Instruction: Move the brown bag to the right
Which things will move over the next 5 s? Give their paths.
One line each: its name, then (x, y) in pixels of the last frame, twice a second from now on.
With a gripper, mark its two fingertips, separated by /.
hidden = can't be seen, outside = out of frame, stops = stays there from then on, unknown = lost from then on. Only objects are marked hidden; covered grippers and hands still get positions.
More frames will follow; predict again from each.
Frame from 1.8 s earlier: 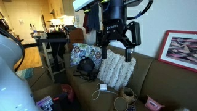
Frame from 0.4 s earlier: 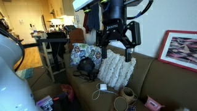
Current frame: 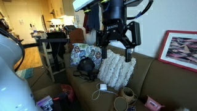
gripper: (127, 62)/(105, 59) (127, 62)/(105, 59) (127, 62)/(105, 59) (129, 60)/(107, 59) (125, 59)/(110, 61) (130, 62)/(118, 66) (143, 75)/(131, 79) (149, 84)/(140, 89) (149, 84)/(142, 91) (150, 88)/(142, 94) (155, 104)/(143, 105)

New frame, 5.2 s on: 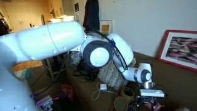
gripper: (152, 110)/(140, 110) outside (134, 108)/(126, 109) (135, 103)/(127, 105) (134, 98)/(127, 102) (131, 96)/(125, 99) (131, 97)/(124, 101) (131, 101)/(124, 105) (131, 104)/(125, 107) (131, 106)/(127, 107) (133, 102)/(126, 106)

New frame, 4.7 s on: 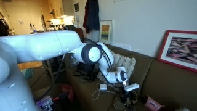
brown woven bag: (126, 100) (126, 100) (128, 100) (130, 100) (130, 100) (130, 101) (137, 102) (153, 106) hidden hidden hidden
gripper: (132, 104)/(126, 107) (133, 100)/(126, 104) (129, 94)/(126, 101) (131, 97)/(129, 102) (132, 101)/(132, 101) (132, 100)/(132, 101) (135, 100)/(135, 101) (152, 103)/(151, 104) outside outside outside

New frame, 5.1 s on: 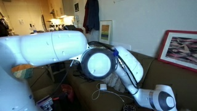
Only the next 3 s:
gripper: outside outside outside outside outside/(183, 105) (171, 85)/(154, 90) (139, 84)/(126, 87)

